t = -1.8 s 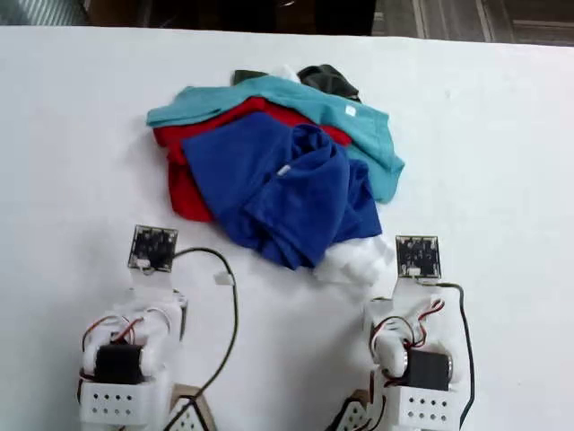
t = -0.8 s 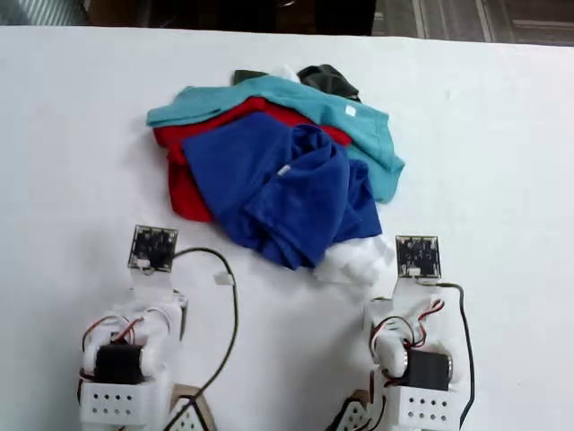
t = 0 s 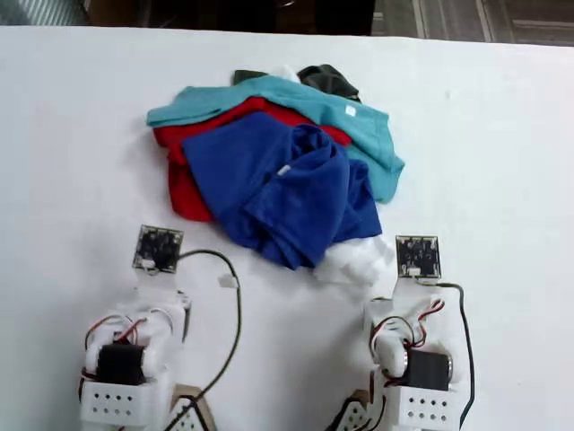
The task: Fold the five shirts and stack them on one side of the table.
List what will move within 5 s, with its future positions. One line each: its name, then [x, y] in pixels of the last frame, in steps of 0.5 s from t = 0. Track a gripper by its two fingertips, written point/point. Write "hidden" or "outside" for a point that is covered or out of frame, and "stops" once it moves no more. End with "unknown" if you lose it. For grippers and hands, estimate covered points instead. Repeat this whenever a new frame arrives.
royal blue shirt: [283, 189] [283, 189] [283, 189] [283, 189] [283, 189] [285, 193] [269, 204] [142, 204] [21, 203] [28, 205] [35, 207]
teal shirt: [291, 133] [291, 133] [291, 133] [291, 133] [291, 133] [291, 133] [288, 134] [277, 137] [265, 141] stops
left gripper: [161, 304]/[170, 304] [135, 280]/[158, 285] [67, 226]/[117, 251] [82, 178]/[151, 186] [146, 151]/[211, 164] [195, 153]/[258, 177] [197, 164]/[221, 175] outside outside outside outside

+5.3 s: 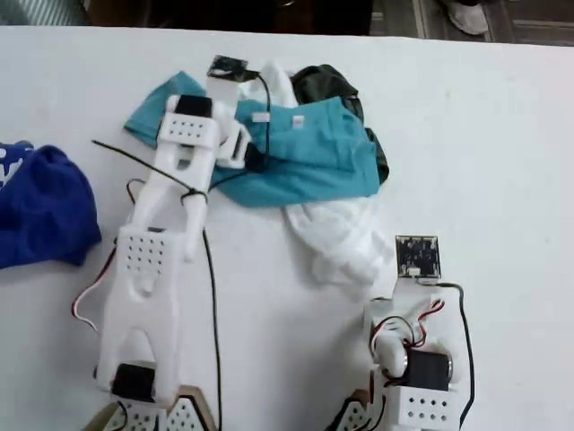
royal blue shirt: [39, 208] [38, 211] [36, 214] [34, 214] [34, 210] [30, 213] [27, 216] [23, 219] stops
teal shirt: [265, 146] [147, 146] [32, 148] [22, 169] [36, 196] [60, 192] [85, 187] [109, 183] [84, 191] [59, 200] [50, 201]
left gripper: [212, 151]/[265, 167] outside outside outside [0, 247]/[9, 237] [25, 226]/[50, 219] [49, 205]/[91, 201] [74, 184]/[133, 182] [80, 148]/[142, 142] [87, 111]/[152, 101] [204, 122]/[265, 134]

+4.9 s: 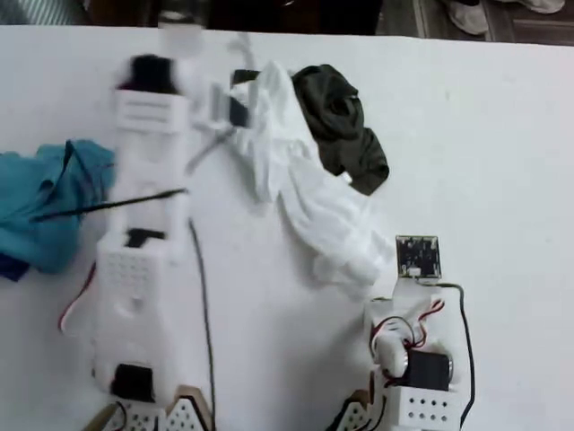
white shirt: [301, 178] [299, 177] [265, 168] [183, 157] [74, 195] hidden hidden hidden hidden hidden hidden
left gripper: [188, 111]/[249, 120] [253, 149]/[295, 163] [239, 136]/[254, 140] [163, 93]/[178, 95] outside outside outside [0, 162]/[56, 134] [117, 163]/[187, 178] [159, 154]/[229, 177] [196, 145]/[264, 175]
right gripper: [391, 309]/[399, 309] [391, 309]/[399, 309] [391, 309]/[399, 309] [391, 309]/[399, 309] [391, 309]/[399, 309] [391, 309]/[399, 309] [391, 309]/[399, 309] [391, 309]/[399, 309] [391, 300]/[399, 300] [407, 253]/[414, 253] [426, 207]/[434, 207]

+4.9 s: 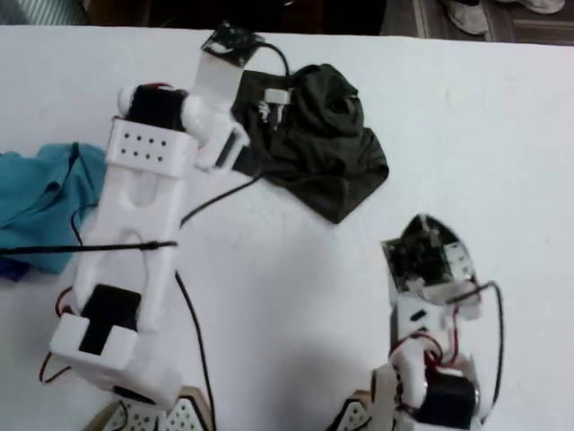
dark shirt with white print: [312, 138] [312, 138] [312, 138] [312, 138] [312, 138] [312, 137] [309, 125] [300, 147] [258, 189] [242, 210] [240, 214]
left gripper: [194, 146]/[262, 176] [203, 140]/[271, 171] [243, 148]/[303, 173] [271, 152]/[327, 170] [283, 157]/[338, 170] [284, 172]/[303, 178] [281, 143]/[292, 147] [254, 155]/[271, 161] [164, 207]/[211, 211] [95, 208]/[161, 201] [84, 206]/[153, 199]
right gripper: [419, 215]/[426, 215] [456, 175]/[464, 175] [497, 207]/[506, 208] [523, 232]/[532, 235] [526, 243]/[535, 246] [526, 245]/[535, 249] [514, 250]/[525, 254] [474, 240]/[488, 241] [407, 222]/[433, 221] [341, 232]/[374, 219] [292, 237]/[329, 219]

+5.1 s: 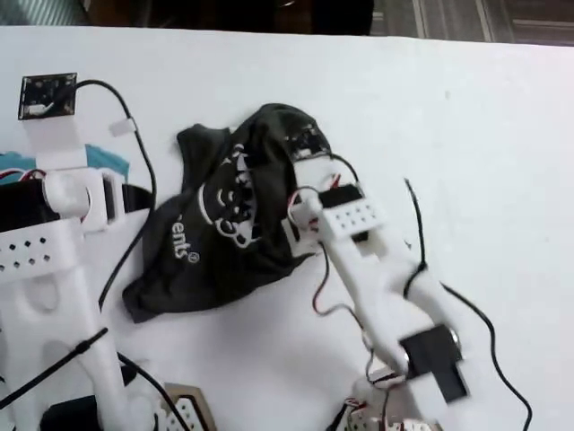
dark shirt with white print: [240, 214] [240, 214] [247, 208] [274, 206] [295, 209] [297, 212] [299, 213] [301, 209] stops
left gripper: [84, 207]/[153, 199] [84, 207]/[153, 199] [84, 207]/[153, 199] [117, 214]/[184, 217] [182, 229]/[242, 247] [205, 231]/[259, 248] [208, 226]/[252, 240] [204, 181]/[246, 191] [234, 209]/[257, 233] [257, 262]/[264, 305] [274, 278]/[285, 325]
right gripper: [283, 237]/[321, 219] [280, 229]/[308, 218] [316, 203]/[331, 197] [398, 199]/[404, 193] [434, 223]/[440, 217] [427, 242]/[440, 235] [427, 254]/[458, 246] [429, 259]/[465, 250] stops

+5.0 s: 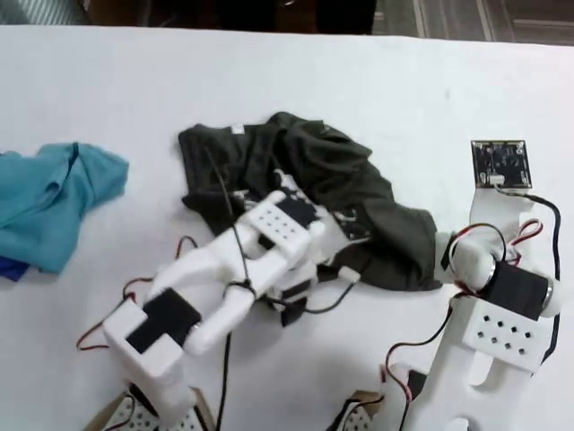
dark shirt with white print: [301, 207] [301, 207] [299, 206] [284, 205] [264, 207] [257, 209] [254, 202] [265, 177] [292, 197] [276, 212] [270, 215]
left gripper: [274, 278]/[285, 325] [264, 268]/[274, 304] [232, 271]/[238, 279] [163, 244]/[170, 250] [121, 225]/[128, 231] [119, 221]/[126, 228] [117, 216]/[124, 223] [124, 185]/[130, 193] [185, 208]/[191, 215] [162, 215]/[169, 223] [153, 215]/[160, 223]
right gripper: [433, 258]/[469, 249] [433, 258]/[469, 249] [431, 259]/[467, 250] [410, 254]/[446, 244] [369, 246]/[402, 233] [327, 251]/[355, 236] [326, 239]/[342, 228] [374, 194]/[381, 188] [405, 235]/[411, 227] [380, 295]/[388, 287] [380, 298]/[407, 289]

